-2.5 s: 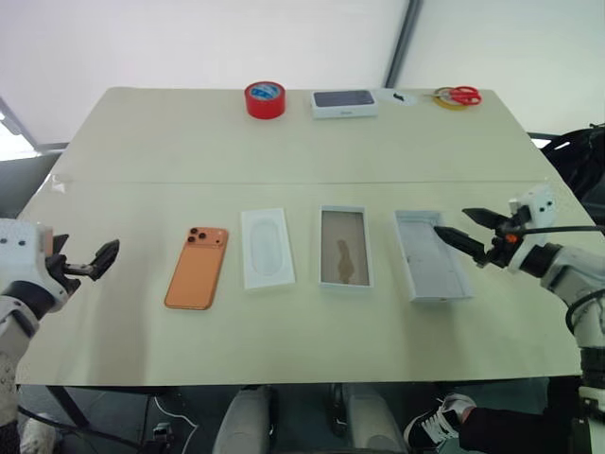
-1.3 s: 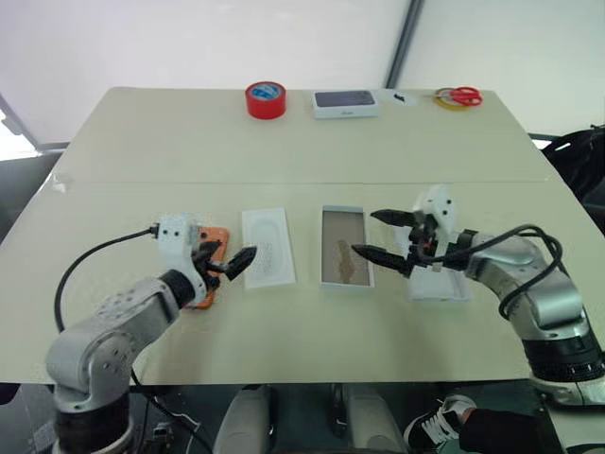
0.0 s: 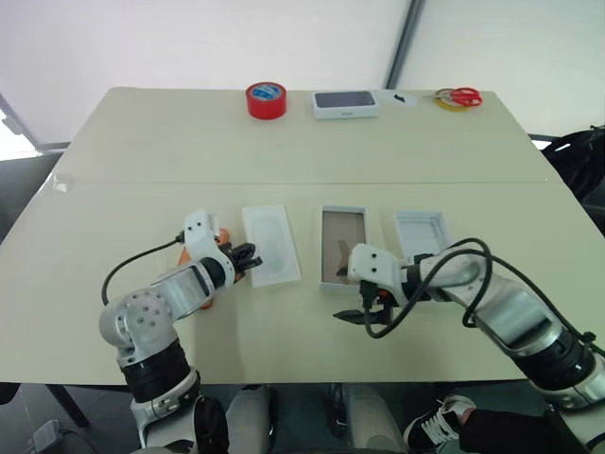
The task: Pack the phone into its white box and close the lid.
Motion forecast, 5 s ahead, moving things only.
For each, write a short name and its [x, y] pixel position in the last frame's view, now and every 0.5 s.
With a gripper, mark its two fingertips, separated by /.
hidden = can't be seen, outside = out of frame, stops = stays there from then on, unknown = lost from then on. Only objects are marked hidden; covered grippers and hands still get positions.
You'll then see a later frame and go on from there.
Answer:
white insert tray: [271, 245] [237, 223] [247, 217] [292, 231] [292, 237] [293, 244] [293, 252] stops
white box base with brown interior: [345, 248] [321, 256] [300, 255] [294, 253] stops
left gripper: [255, 247]/[262, 261] [221, 224]/[226, 237] [229, 217]/[231, 233] [274, 230]/[272, 247] [266, 227]/[257, 242] [255, 225]/[235, 236] [244, 223]/[213, 230] [239, 262]/[207, 250] [229, 283]/[200, 264] [192, 272]/[175, 274] [193, 268]/[172, 281]
right gripper: [333, 315]/[337, 274] [315, 305]/[322, 288] [311, 288]/[317, 269] [333, 267]/[338, 234] [328, 254]/[334, 229] [322, 240]/[327, 225] [317, 225]/[320, 221] [295, 232]/[298, 228] [277, 240]/[279, 235] [242, 258]/[244, 254] [222, 283]/[224, 278]

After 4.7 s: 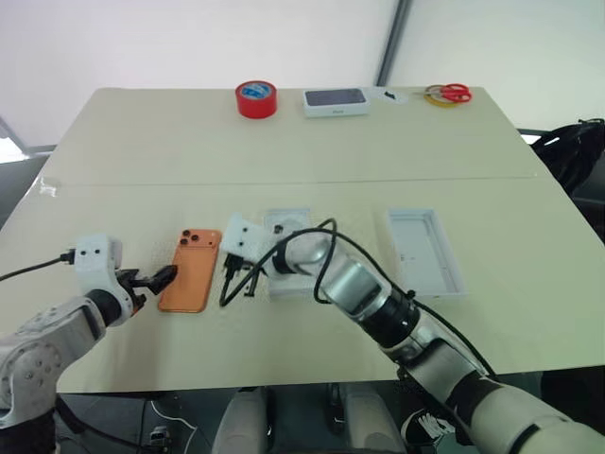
orange phone: [197, 268] [200, 270] [211, 270] [212, 267] [212, 264] [210, 263] [211, 259] [212, 259] [211, 251] [258, 238] [297, 238]
left gripper: [177, 268]/[165, 278] [201, 268]/[178, 282] [220, 270]/[193, 283] [217, 258]/[195, 275] [223, 265]/[202, 279] [229, 275]/[209, 286] [217, 265]/[210, 274] [211, 262]/[205, 270] [206, 253]/[201, 261] [252, 239]/[248, 247] [292, 239]/[287, 247]
right gripper: [228, 266]/[230, 261] [223, 283]/[225, 278] [227, 284]/[229, 279] [227, 283]/[229, 278] [227, 283]/[229, 278] [227, 283]/[229, 278] [227, 283]/[229, 278] [232, 278]/[234, 273] [254, 253]/[256, 249] [311, 231]/[314, 227] [346, 230]/[347, 226]

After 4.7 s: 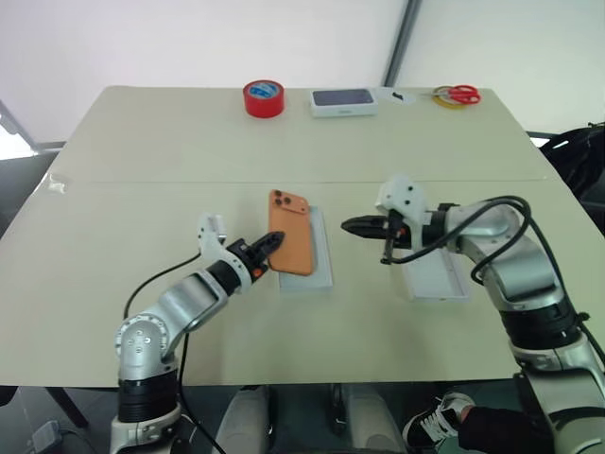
orange phone: [290, 233] [300, 240] [302, 245] [302, 245] [305, 246] [359, 264] [390, 278] stops
white insert tray: [303, 247] [303, 247] [303, 247] [303, 247] [306, 247] [359, 265] [390, 278] stops
white box base with brown interior: [304, 249] [304, 249] [304, 249] [304, 249] [306, 249] [359, 267] [390, 280] stops
white box lid with orange phone picture: [432, 255] [432, 255] [432, 255] [432, 255] [432, 255] [437, 259] [454, 262] [457, 262] [440, 252] [393, 226] [347, 201]
left gripper: [285, 234]/[280, 242] [297, 240]/[289, 249] [294, 240]/[280, 251] [239, 241]/[233, 251] [279, 249]/[277, 254] [333, 262]/[330, 267] [360, 277]/[357, 281] [334, 270]/[331, 274] [321, 268]/[318, 272] [302, 261]/[299, 265] [283, 254]/[279, 259]
right gripper: [341, 227]/[343, 223] [347, 231]/[348, 227] [343, 232]/[345, 229] [336, 240]/[337, 236] [329, 241]/[331, 236] [385, 262]/[387, 257] [413, 272]/[415, 268] [422, 269]/[435, 256] [410, 258]/[427, 245] [373, 228]/[385, 220] [336, 198]/[344, 196]

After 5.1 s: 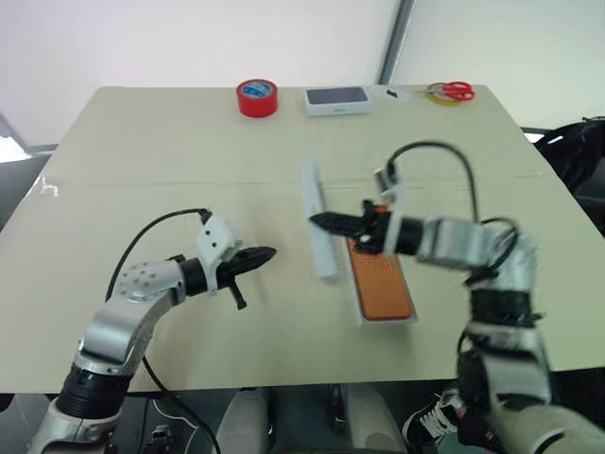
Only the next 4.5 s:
white box lid with orange phone picture: [320, 218] [342, 238] [364, 259] [367, 262] [372, 264] [382, 267] [390, 275] stops
left gripper: [276, 250]/[273, 254] [319, 257]/[315, 261] [361, 263]/[357, 267] [348, 258]/[345, 262] [328, 259]/[325, 263] [351, 275]/[349, 279] [358, 280]/[355, 282] [358, 275]/[355, 278] [356, 247]/[353, 250] [333, 238]/[330, 242]
right gripper: [309, 219]/[318, 218] [348, 220]/[354, 219] [386, 222]/[391, 220] [406, 238]/[411, 234] [403, 249]/[406, 245] [410, 261]/[413, 256] [419, 279]/[422, 275] [418, 287]/[421, 283] [412, 289]/[415, 285] [407, 263]/[411, 259]

